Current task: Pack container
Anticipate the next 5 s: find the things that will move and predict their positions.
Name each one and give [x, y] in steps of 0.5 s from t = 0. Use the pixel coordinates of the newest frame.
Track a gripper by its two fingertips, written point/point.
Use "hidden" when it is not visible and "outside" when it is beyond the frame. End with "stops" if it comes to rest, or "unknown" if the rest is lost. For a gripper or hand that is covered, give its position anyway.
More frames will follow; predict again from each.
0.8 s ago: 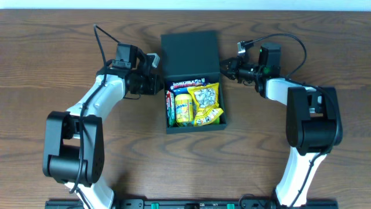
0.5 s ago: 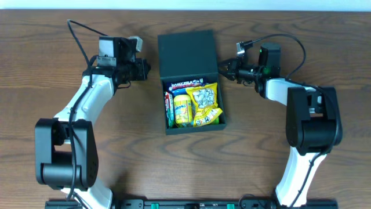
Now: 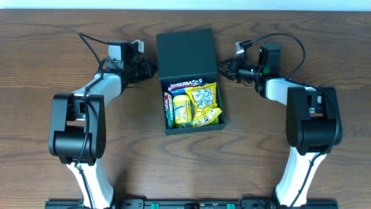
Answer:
dark green box with hinged lid: [190, 81] [194, 70] [194, 105] stops
left gripper: [157, 67]/[157, 67] [166, 56]/[166, 56] [173, 53]/[173, 53] [152, 101]/[152, 101] [139, 175]/[139, 175] [152, 196]/[152, 196] [150, 190]/[136, 186] [147, 173]/[114, 161] [152, 154]/[124, 141] [155, 147]/[130, 134] [156, 147]/[130, 134]
right gripper: [215, 66]/[215, 66] [219, 63]/[219, 63] [219, 53]/[219, 53] [237, 87]/[237, 87] [254, 176]/[254, 176] [264, 195]/[264, 195] [264, 195]/[264, 195] [264, 195]/[264, 195] [264, 195]/[264, 195] [264, 195]/[264, 195] [261, 188]/[268, 184]

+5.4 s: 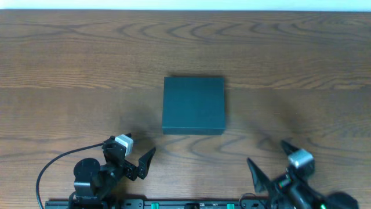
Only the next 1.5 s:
right gripper: [248, 158]/[282, 141] [246, 151]/[276, 141] [245, 147]/[272, 141] [245, 146]/[272, 141]

